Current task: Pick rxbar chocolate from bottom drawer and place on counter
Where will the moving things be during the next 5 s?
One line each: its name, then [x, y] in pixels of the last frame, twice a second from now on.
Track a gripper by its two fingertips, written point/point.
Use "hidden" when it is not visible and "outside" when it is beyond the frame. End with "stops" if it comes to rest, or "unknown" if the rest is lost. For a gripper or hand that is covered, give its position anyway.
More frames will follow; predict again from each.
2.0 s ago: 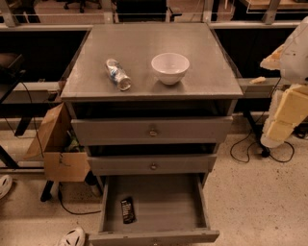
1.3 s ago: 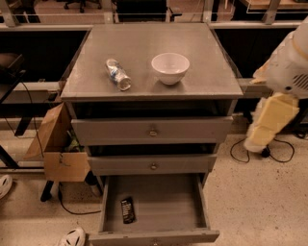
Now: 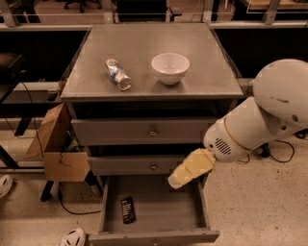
robot gripper: [171, 184]/[207, 137] [155, 194]/[191, 149] [124, 216]/[158, 175] [110, 218]/[143, 183] [107, 218]/[139, 185] [109, 215]/[137, 181] [109, 208]/[129, 173] [111, 208]/[127, 175] [112, 210]/[125, 176] [113, 210]/[125, 176] [115, 209]/[125, 176]

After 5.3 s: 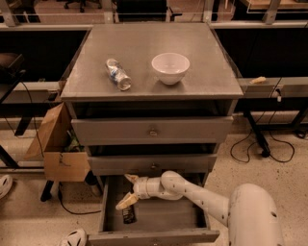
robot gripper: [117, 209]/[125, 175] [118, 209]/[128, 176] [121, 209]/[134, 177] [121, 212]/[131, 179] [120, 216]/[128, 180] [122, 220]/[125, 183] [122, 222]/[124, 184] [122, 223]/[122, 185] [124, 224]/[123, 187] [126, 224]/[125, 188] [128, 225]/[127, 188]

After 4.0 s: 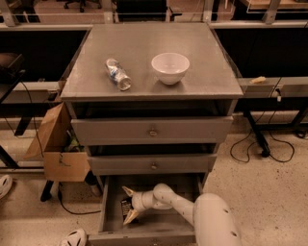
black rxbar chocolate bar: [128, 210] [128, 210] [128, 210] [128, 210] [128, 210] [128, 210] [127, 209] [127, 209] [129, 210] [138, 207] [157, 197]
robot gripper: [124, 224]/[123, 187] [126, 224]/[125, 188] [128, 225]/[127, 188] [130, 226]/[128, 189] [129, 227]/[126, 191] [127, 225]/[124, 194] [122, 218]/[121, 199] [123, 218]/[122, 200] [125, 218]/[124, 200] [134, 215]/[134, 197] [152, 205]/[153, 187]

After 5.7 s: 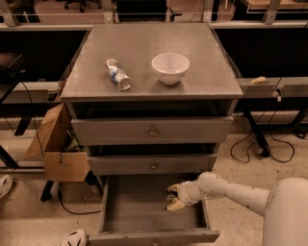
black rxbar chocolate bar: [172, 199] [179, 208] [186, 211] [192, 204] [192, 202] [201, 192] [227, 163] [252, 130] [252, 125] [247, 91] [243, 57]
robot gripper: [167, 209]/[168, 189] [175, 218]/[174, 197] [183, 222]/[181, 199] [189, 216]/[188, 191] [189, 214]/[188, 189] [198, 205]/[196, 179] [222, 177]/[223, 150] [245, 144]/[251, 116] [244, 139]/[251, 111] [239, 105]/[247, 77] [233, 71]/[244, 43]

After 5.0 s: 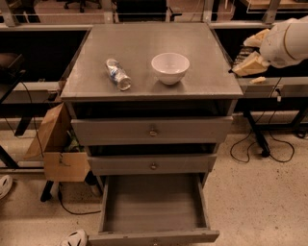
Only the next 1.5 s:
black rxbar chocolate bar: [243, 57] [226, 49] [206, 52] [201, 62]
robot gripper: [233, 71]/[244, 43] [217, 61]/[228, 36] [198, 62]/[208, 40] [194, 71]/[204, 49]

